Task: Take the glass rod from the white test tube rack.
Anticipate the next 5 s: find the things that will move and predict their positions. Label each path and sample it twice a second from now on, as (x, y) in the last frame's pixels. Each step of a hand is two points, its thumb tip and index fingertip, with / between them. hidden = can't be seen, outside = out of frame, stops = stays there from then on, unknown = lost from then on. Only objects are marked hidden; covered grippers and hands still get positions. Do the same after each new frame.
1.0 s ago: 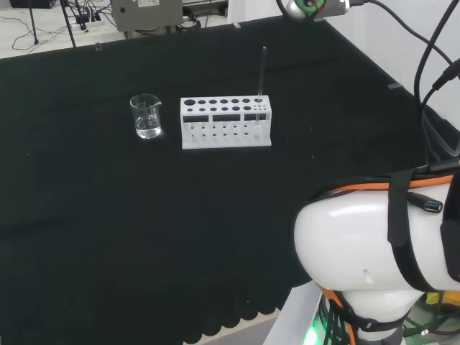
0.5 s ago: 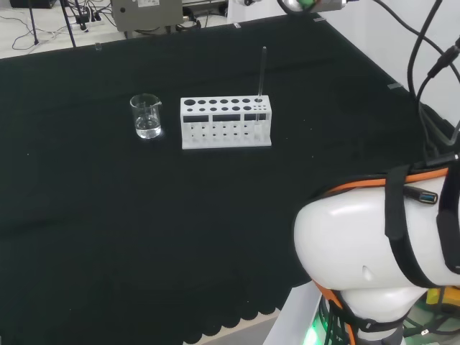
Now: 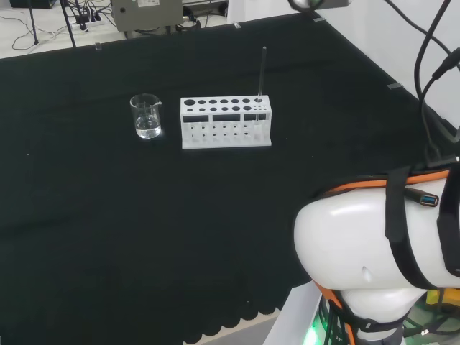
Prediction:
robot hand: outside outside (255, 7)/(256, 0) (261, 17)/(262, 0) (266, 24)/(269, 0) (266, 35)/(269, 8) (257, 53)/(259, 28) (253, 64)/(255, 41) (255, 65)/(257, 45) (258, 65)/(259, 47) (260, 62)/(259, 47)

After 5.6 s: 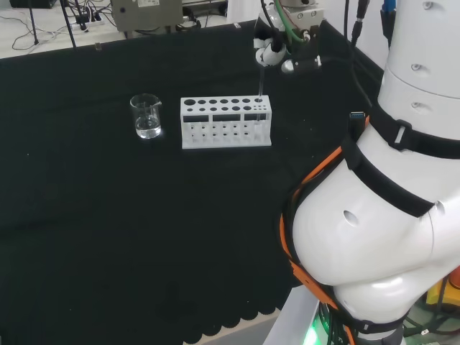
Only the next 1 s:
glass rod: (260, 91) (257, 80) (257, 59)
robot hand: (262, 60)/(259, 47) (254, 50)/(252, 38) (255, 28)/(254, 17)

